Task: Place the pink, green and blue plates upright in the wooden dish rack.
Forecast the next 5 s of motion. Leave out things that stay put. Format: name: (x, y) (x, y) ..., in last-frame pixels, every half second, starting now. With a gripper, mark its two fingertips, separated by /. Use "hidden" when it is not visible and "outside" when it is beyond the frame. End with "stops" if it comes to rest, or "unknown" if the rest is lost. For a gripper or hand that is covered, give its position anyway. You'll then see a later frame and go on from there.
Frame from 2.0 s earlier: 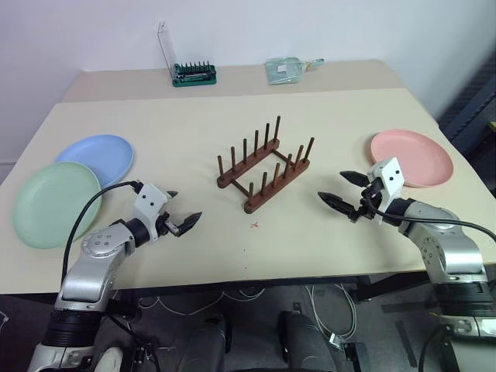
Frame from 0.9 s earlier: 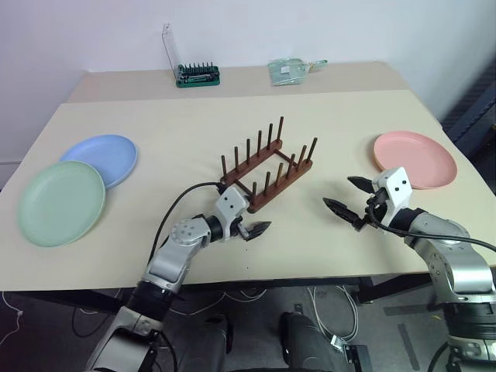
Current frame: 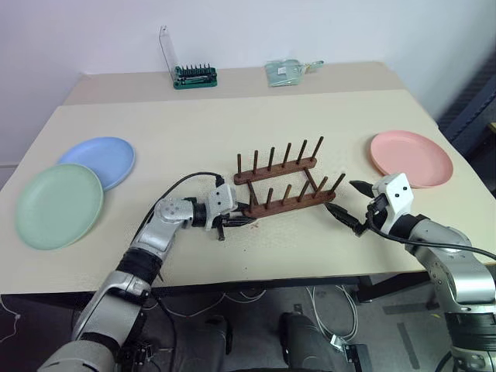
wooden dish rack: (285, 182) (284, 184) (291, 184) (285, 160) (283, 158) (289, 156) (286, 152) stops
pink plate: (412, 159) (412, 159) (412, 159) (412, 159) (412, 159) (411, 159) (404, 154) (379, 130) (354, 107) (339, 95) (340, 108)
left gripper: (251, 207)/(257, 219) (237, 196)/(246, 223) (248, 228)/(249, 231) (246, 186)/(249, 188) (236, 189)/(238, 192) (246, 190)/(249, 193) (244, 171)/(247, 174) (254, 180)/(256, 182) (263, 188)/(264, 190) (268, 195)/(270, 197) (268, 196)/(269, 198)
right gripper: (349, 182)/(324, 203) (352, 195)/(334, 212) (325, 212)/(323, 214) (319, 182)/(315, 184) (368, 183)/(348, 193) (424, 169)/(381, 191) (414, 158)/(392, 174) (385, 134)/(371, 145) (355, 110)/(349, 116) (337, 93)/(337, 97) (356, 85)/(351, 87)

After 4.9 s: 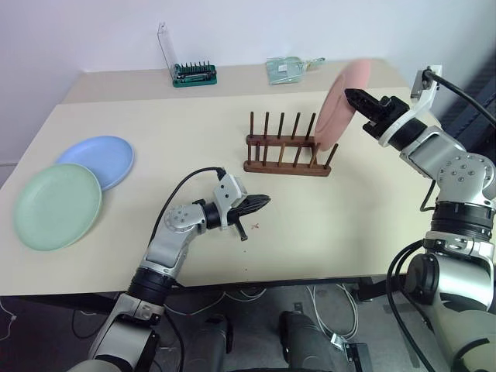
pink plate: (342, 105) (334, 124) (330, 123) (330, 123) (330, 123) (330, 123) (326, 122) stops
green plate: (57, 205) (57, 205) (57, 205) (57, 204) (64, 198) (95, 151) (192, 98) (238, 90) (249, 81) (280, 68) (294, 89)
left gripper: (269, 197)/(270, 199) (263, 191)/(265, 193) (116, 121)/(152, 124) (36, 207)/(40, 230) (45, 222)/(48, 231) (58, 172)/(61, 176) (142, 95)/(146, 100) (171, 78)/(171, 87) (96, 36)/(78, 60) (171, 126)/(183, 139) (220, 164)/(238, 177)
right gripper: (345, 89)/(345, 93) (400, 67)/(374, 64) (258, 98)/(242, 141) (236, 130)/(223, 163) (238, 133)/(225, 164) (238, 130)/(224, 168) (236, 119)/(227, 161) (233, 117)/(231, 147) (242, 111)/(241, 121) (274, 70)/(272, 74) (291, 76)/(288, 78)

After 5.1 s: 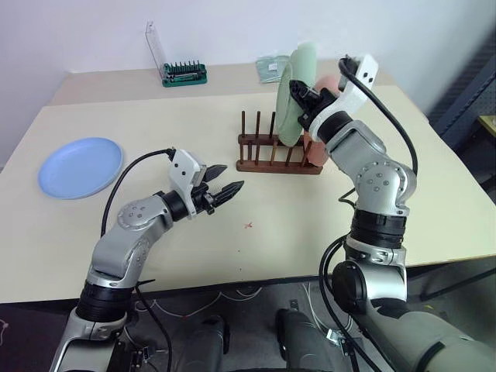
green plate: (296, 95) (289, 115) (288, 119) (297, 119) (296, 119) (289, 119) stops
blue plate: (84, 165) (84, 165) (84, 165) (90, 162) (98, 160) (194, 71) (223, 62) (217, 68) (222, 63) (250, 69) (250, 109)
left gripper: (227, 167)/(244, 181) (228, 167)/(245, 182) (173, 133)/(208, 139) (73, 165)/(67, 185) (77, 183)/(78, 187) (149, 80)/(153, 85) (175, 68)/(173, 75) (143, 69)/(122, 84) (91, 123)/(89, 134) (159, 161)/(191, 166) (178, 159)/(208, 169)
right gripper: (293, 80)/(290, 82) (297, 83)/(275, 83) (306, 21)/(268, 50) (241, 66)/(220, 109) (238, 74)/(219, 116) (222, 106)/(217, 146) (217, 108)/(218, 138) (215, 114)/(217, 123) (217, 88)/(217, 94) (241, 54)/(237, 56) (248, 78)/(238, 78)

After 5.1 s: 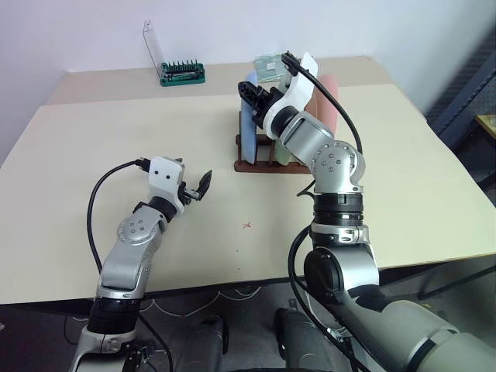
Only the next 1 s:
left gripper: (181, 159)/(212, 170) (174, 163)/(204, 174) (165, 167)/(193, 178)
right gripper: (249, 83)/(239, 83) (302, 113)/(279, 118) (354, 149)/(333, 168)

